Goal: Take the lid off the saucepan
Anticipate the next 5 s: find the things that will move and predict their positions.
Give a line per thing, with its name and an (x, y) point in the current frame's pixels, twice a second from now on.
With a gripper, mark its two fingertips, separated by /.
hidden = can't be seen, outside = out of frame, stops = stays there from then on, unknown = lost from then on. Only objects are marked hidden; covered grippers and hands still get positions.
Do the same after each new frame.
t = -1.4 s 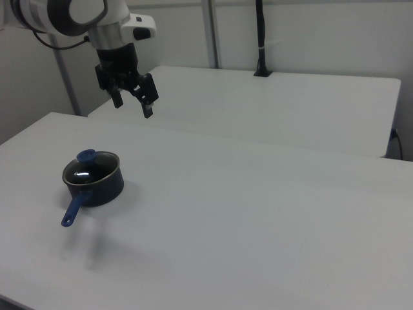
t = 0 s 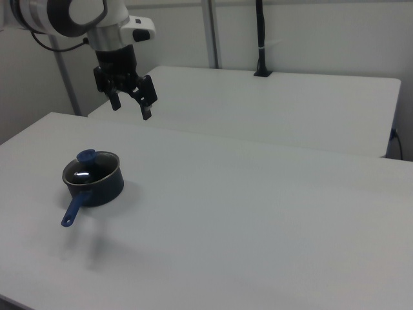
glass lid with blue knob: (91, 167) (91, 167) (91, 167) (91, 167) (91, 167) (90, 166) (93, 160) (113, 166) (157, 197) (176, 216) (180, 227)
gripper: (147, 118)/(120, 109) (144, 122)/(115, 114) (131, 121)/(103, 114) (99, 137)/(81, 127) (94, 156)/(78, 147) (96, 164)/(82, 156) (96, 162)/(86, 156) (117, 152)/(103, 150) (174, 189)/(158, 188) (185, 218)/(170, 216) (191, 209)/(166, 204)

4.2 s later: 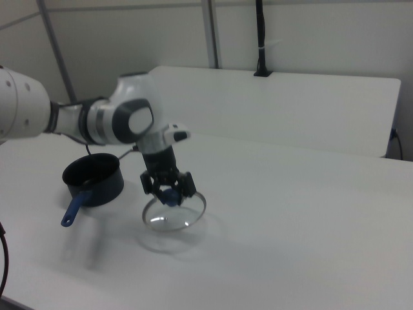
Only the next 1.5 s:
glass lid with blue knob: (174, 210) (178, 221) (180, 227) (180, 227)
gripper: (183, 206)/(168, 205) (188, 217)/(167, 214) (188, 185)/(164, 180) (139, 118)/(117, 112)

